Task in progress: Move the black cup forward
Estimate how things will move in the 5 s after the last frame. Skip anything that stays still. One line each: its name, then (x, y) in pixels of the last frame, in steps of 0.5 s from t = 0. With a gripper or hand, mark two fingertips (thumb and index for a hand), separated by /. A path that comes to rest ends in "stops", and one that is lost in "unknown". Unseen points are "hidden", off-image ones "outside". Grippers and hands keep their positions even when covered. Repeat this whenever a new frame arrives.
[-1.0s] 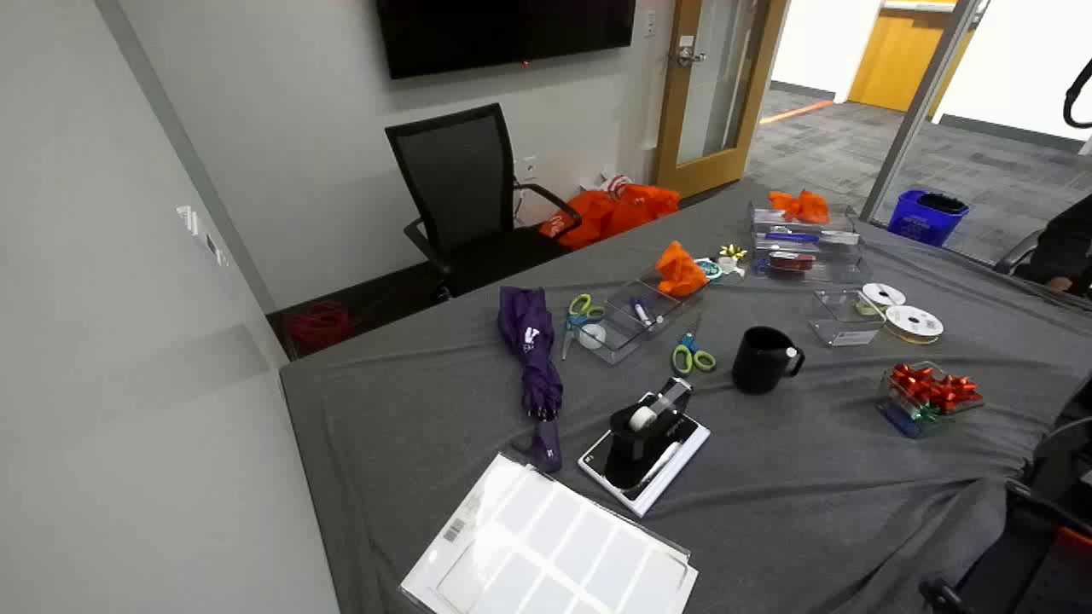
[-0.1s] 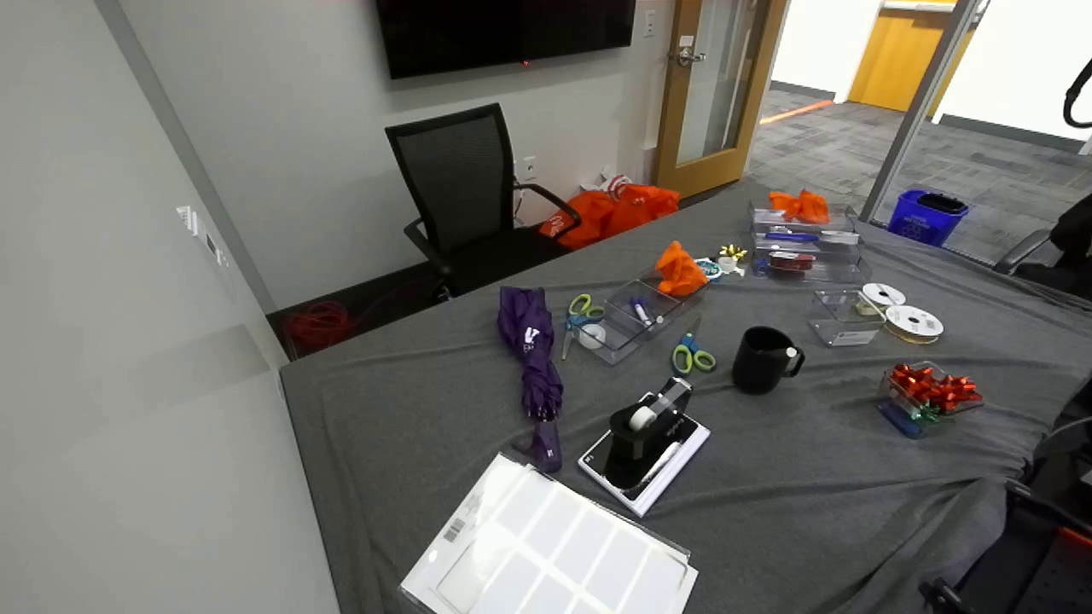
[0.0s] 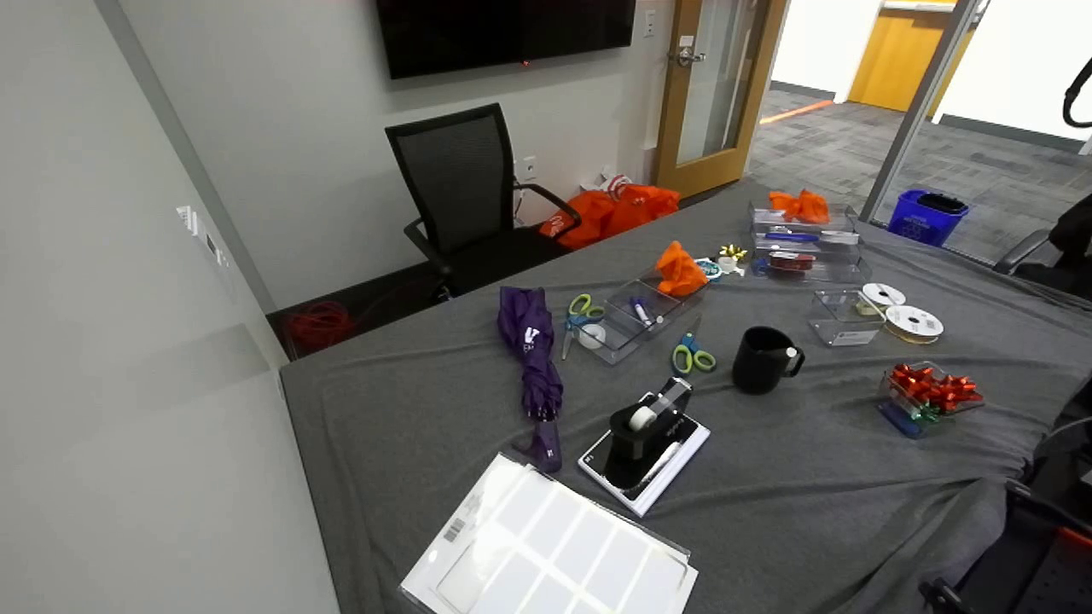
human hand: outside outside (1061, 232)/(1039, 244) (1036, 251)/(1019, 260) (1039, 259)/(1019, 266) (1075, 202)/(1052, 213) (1069, 220)/(1046, 232) (1065, 230)/(1043, 242) (1067, 235)/(1043, 246) (1068, 237)/(1043, 247) (1073, 227)/(1049, 238)
gripper: outside (1053, 261)/(1005, 249) (949, 277)/(893, 261) (892, 287)/(833, 269) (857, 300)/(800, 281) (851, 305)/(794, 289) (846, 316)/(790, 301) (837, 346)/(782, 331) (823, 359)/(771, 343) (803, 363)/(777, 355) (790, 363)/(787, 362)

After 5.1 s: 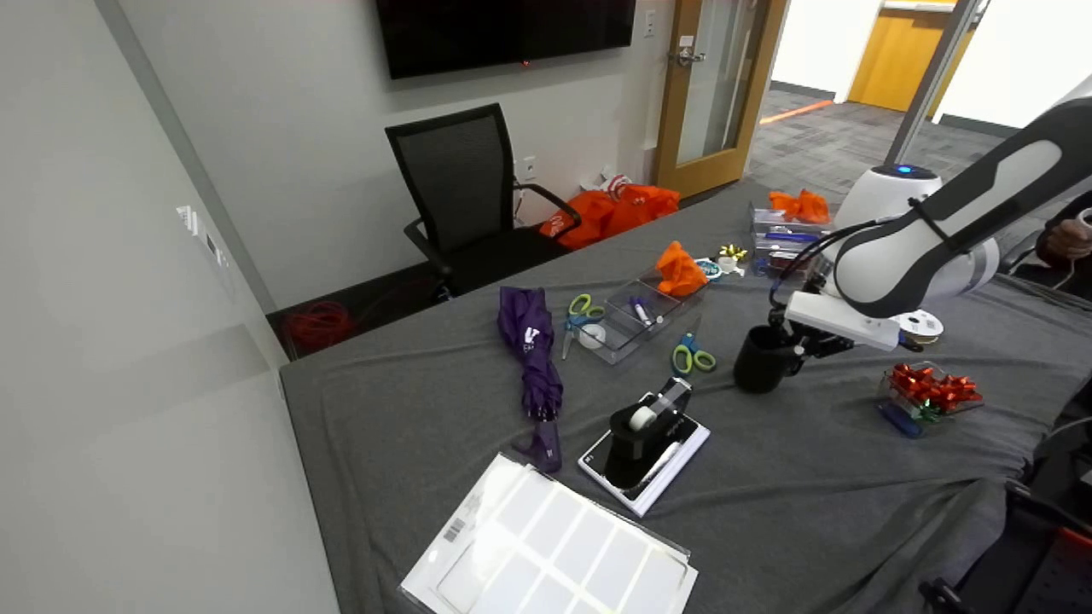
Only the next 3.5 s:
black cup: (766, 358) (765, 352) (763, 322) (756, 285) (749, 266) (750, 266) (764, 275) (766, 279)
human hand: (1075, 223)/(1051, 234) (1075, 201)/(1051, 211) (1027, 186)/(1006, 195) (999, 183)/(979, 190) (1020, 168)/(998, 176) (1065, 156)/(1041, 166) (1077, 174)/(1053, 182) (1073, 182)/(1050, 192)
gripper: (790, 363)/(787, 362) (790, 358)/(786, 357) (788, 327)/(785, 326) (784, 285)/(781, 283) (767, 265)/(764, 263) (766, 266)/(763, 264) (784, 278)/(781, 277) (786, 287)/(783, 286)

